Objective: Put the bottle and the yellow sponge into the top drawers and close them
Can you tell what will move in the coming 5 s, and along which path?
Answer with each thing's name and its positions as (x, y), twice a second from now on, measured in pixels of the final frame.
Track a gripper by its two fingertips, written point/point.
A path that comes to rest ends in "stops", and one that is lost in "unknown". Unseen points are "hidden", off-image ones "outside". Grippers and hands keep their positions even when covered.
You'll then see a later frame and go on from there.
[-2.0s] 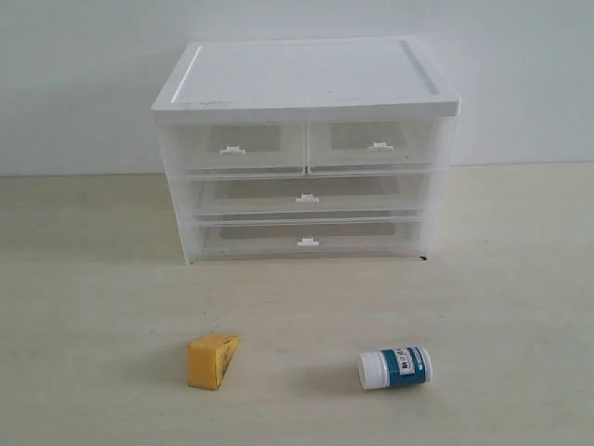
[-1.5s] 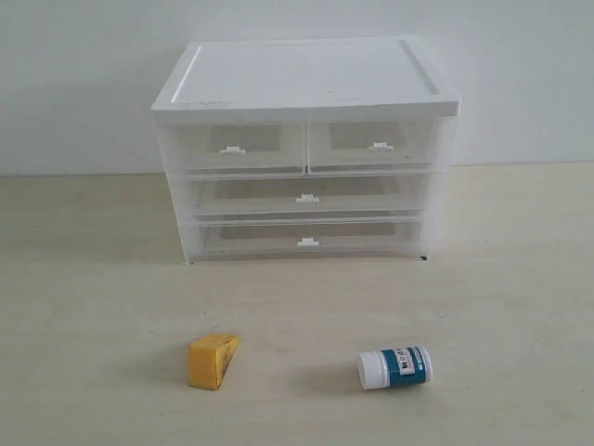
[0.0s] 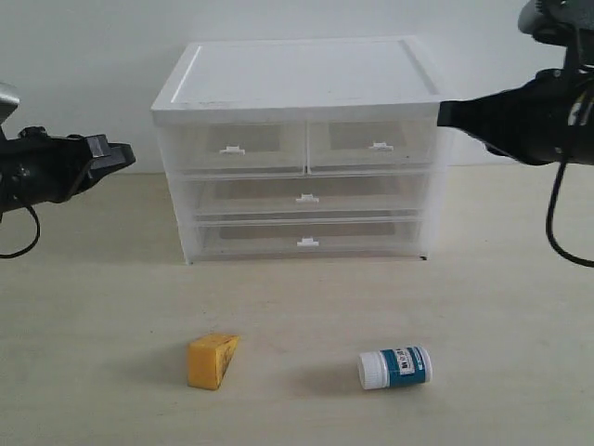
small clear plastic drawer: (372, 141) (372, 141) (372, 141) (372, 141) (372, 141) (372, 141) (372, 141) (372, 141) (377, 161) (380, 166) (380, 166)
robot's left gripper: (134, 155)/(136, 154) (161, 172)/(163, 171) (170, 174)/(171, 174) (189, 166)/(190, 165) (211, 159)/(212, 158) (211, 161)/(212, 160) (211, 160)/(212, 159) (211, 159)/(212, 158) (217, 162)/(218, 161) stops
robot's right gripper: (473, 126)/(473, 126) (459, 165)/(459, 165) (406, 164)/(406, 164) (373, 136)/(389, 151) (381, 127)/(399, 145) (369, 138)/(383, 159) (360, 142)/(375, 161) (367, 157)/(371, 162) (368, 180)/(371, 184) (360, 212)/(360, 212) (336, 310)/(367, 288)

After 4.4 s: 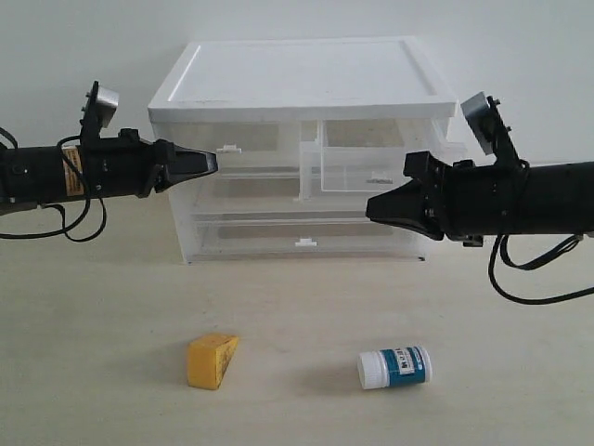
white and teal bottle: (395, 368) (395, 368) (395, 368) (395, 368) (395, 368) (395, 368) (395, 368) (396, 367) (399, 339) (389, 207) (380, 92)
robot's right gripper: (367, 209)/(367, 210) (369, 273)/(375, 271) (312, 375)/(336, 312) (410, 248)/(442, 212) (401, 288)/(437, 259) (230, 439)/(238, 404) (395, 371)/(392, 342) (388, 392)/(378, 327) (403, 379)/(395, 344) (372, 114)/(374, 70) (354, 105)/(352, 67)

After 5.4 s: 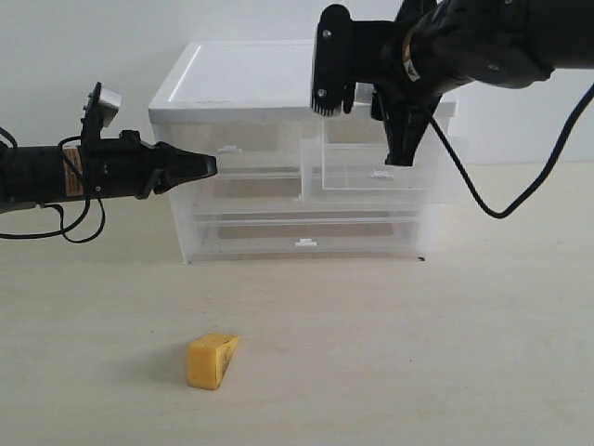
white and teal bottle: (392, 90) (396, 96) (394, 99) (392, 102) (401, 132) (416, 150) (416, 150) (415, 151) (410, 153) (399, 157) (388, 161)
robot's right gripper: (376, 109)/(379, 73) (388, 114)/(391, 79) (380, 117)/(385, 82) (379, 126)/(385, 75) (379, 115)/(390, 63) (376, 103)/(392, 58) (456, 79)/(456, 79) (412, 98)/(412, 98) (380, 125)/(380, 125) (300, 126)/(301, 126) (398, 187)/(398, 187)

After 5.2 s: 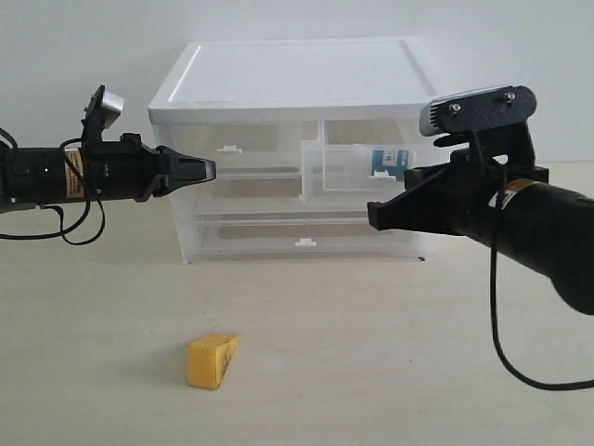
white and teal bottle: (383, 163) (381, 154) (380, 145) (378, 136) stops
small clear plastic drawer: (381, 165) (378, 157) (375, 149) (371, 141) stops
robot's left gripper: (215, 169)/(217, 169) (215, 169)/(217, 169) (215, 169)/(217, 169) (216, 170)/(217, 170) (215, 171)/(223, 166) (197, 155)/(203, 135) (206, 158)/(213, 139) (217, 164)/(225, 147) (234, 160)/(244, 145) (236, 158)/(238, 156) (235, 164)/(237, 162)
robot's right gripper: (406, 182)/(406, 181) (394, 145)/(394, 145) (393, 135)/(393, 135) (412, 163)/(412, 163) (435, 146)/(435, 146) (400, 162)/(400, 162) (418, 150)/(418, 150) (419, 128)/(419, 128) stops

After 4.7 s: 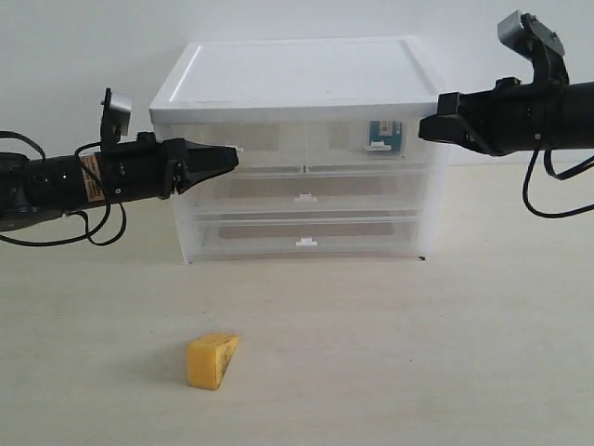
small clear plastic drawer: (235, 145) (235, 145) (235, 145) (235, 145) (235, 145) (235, 145) (235, 145) (235, 145) (235, 145) (233, 151) (228, 165)
robot's left gripper: (237, 159)/(239, 157) (228, 167)/(229, 166) (223, 170)/(229, 153) (224, 166)/(228, 141) (240, 160)/(243, 134) (254, 157)/(256, 152) (253, 178)/(253, 176) (238, 168)/(244, 141) (236, 159)/(241, 147) (241, 162)/(242, 158) (233, 192)/(234, 188)
robot's right gripper: (419, 128)/(419, 128) (420, 127)/(420, 127) (420, 127)/(420, 127) (416, 128)/(416, 128) (382, 143)/(382, 143) (387, 144)/(387, 144) stops

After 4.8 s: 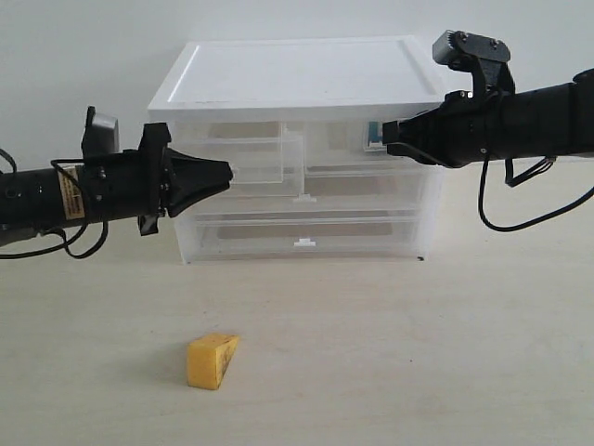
yellow sponge wedge: (212, 361) (212, 361) (212, 361) (212, 361) (212, 359) (228, 317) (224, 182) (212, 115) (209, 124) (212, 165) (213, 175)
small clear plastic drawer: (229, 161) (226, 172) stops
robot's left gripper: (234, 179)/(236, 176) (233, 193)/(234, 190) (231, 239)/(241, 212) (174, 317)/(207, 321) (189, 335)/(233, 355) (194, 333)/(219, 345) (180, 173)/(207, 192) (194, 93)/(209, 127) (197, 108)/(209, 141) (169, 64)/(191, 102) (181, 192)/(184, 193)

